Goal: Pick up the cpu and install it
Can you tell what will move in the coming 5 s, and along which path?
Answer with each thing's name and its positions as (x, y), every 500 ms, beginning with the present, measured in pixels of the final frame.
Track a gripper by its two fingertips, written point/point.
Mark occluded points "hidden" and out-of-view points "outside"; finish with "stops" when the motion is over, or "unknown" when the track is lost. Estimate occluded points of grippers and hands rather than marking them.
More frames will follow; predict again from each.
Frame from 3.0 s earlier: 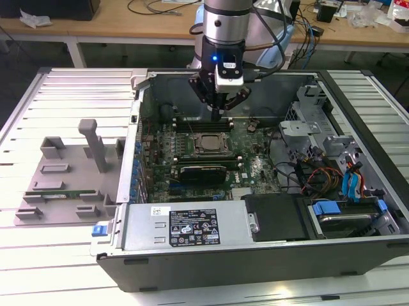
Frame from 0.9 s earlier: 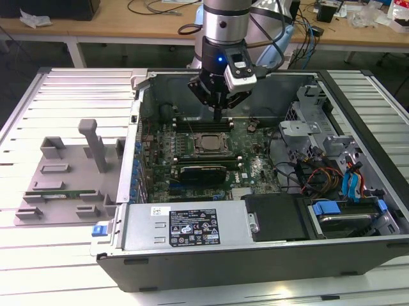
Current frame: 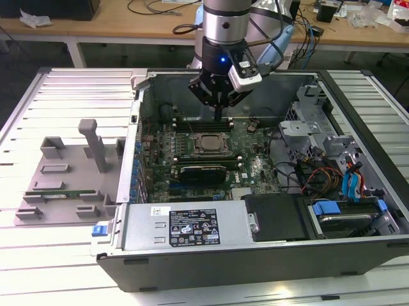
gripper: (218, 120)/(218, 120) (218, 117)/(218, 117) (218, 118)/(218, 118) (217, 118)/(216, 118) (205, 119)/(205, 119) (196, 119)/(196, 119) (189, 119)/(189, 119) (182, 119)/(181, 119) (180, 118)/(180, 118) (182, 118)/(182, 118) (184, 118)/(184, 118)

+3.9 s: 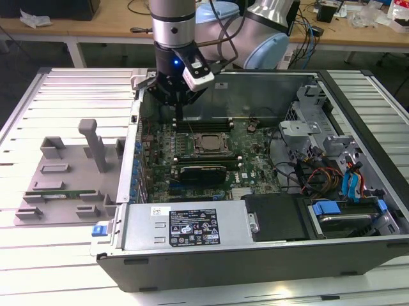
thin metal CPU socket lever: (190, 126) (191, 125) (191, 125) (192, 125) (194, 125) (199, 126) (203, 127) (206, 128) stops
gripper: (180, 117)/(180, 117) (181, 118)/(181, 118) (183, 118)/(183, 118) (186, 118)/(185, 118) (188, 118)/(188, 118) (191, 118)/(191, 118) (195, 118)/(195, 118) (196, 119)/(196, 119) (196, 120)/(196, 120) (197, 123)/(196, 123) (201, 125)/(200, 125)

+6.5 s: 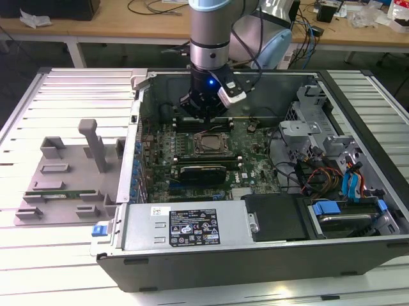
gripper: (207, 129)/(207, 129) (210, 130)/(210, 130) (212, 131)/(212, 131) (213, 132)/(213, 132) (216, 133)/(216, 133) (217, 132)/(217, 132) (217, 131)/(217, 131) (217, 132)/(217, 132) (217, 136)/(217, 136) (217, 136)/(217, 136) (218, 130)/(218, 130)

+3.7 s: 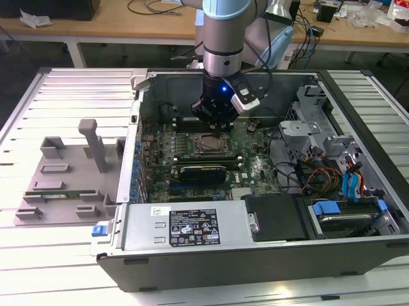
gripper: (217, 135)/(217, 135) (217, 137)/(217, 137) (218, 134)/(217, 134) (218, 129)/(218, 129) stops

